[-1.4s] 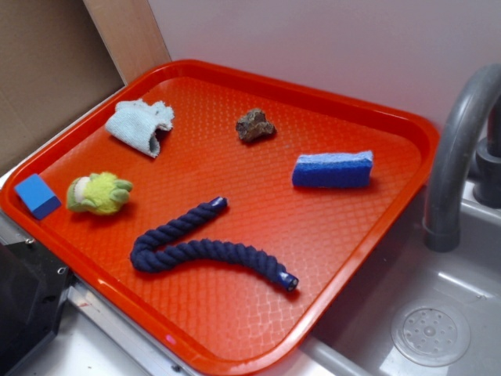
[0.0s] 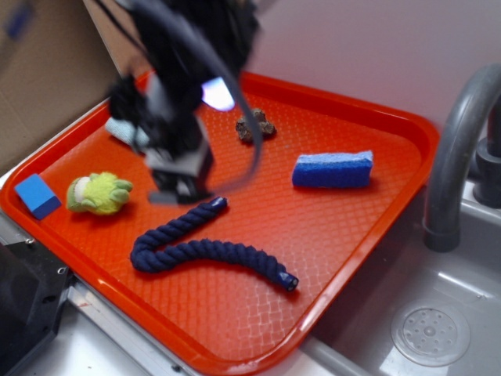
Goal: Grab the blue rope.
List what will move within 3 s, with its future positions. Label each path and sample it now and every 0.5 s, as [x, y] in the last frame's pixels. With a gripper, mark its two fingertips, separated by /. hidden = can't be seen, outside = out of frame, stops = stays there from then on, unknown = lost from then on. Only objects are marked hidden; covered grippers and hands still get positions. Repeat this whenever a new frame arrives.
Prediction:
dark blue rope: [205, 246] [205, 246] [205, 246] [208, 244] [211, 240] [203, 189] [190, 110]
robot's right gripper: [236, 110]/[207, 181] [292, 193]/[241, 252] [270, 234]/[221, 291] [268, 240]/[233, 295] [266, 237]/[251, 266] [242, 198]/[241, 219] [198, 50]/[214, 60]

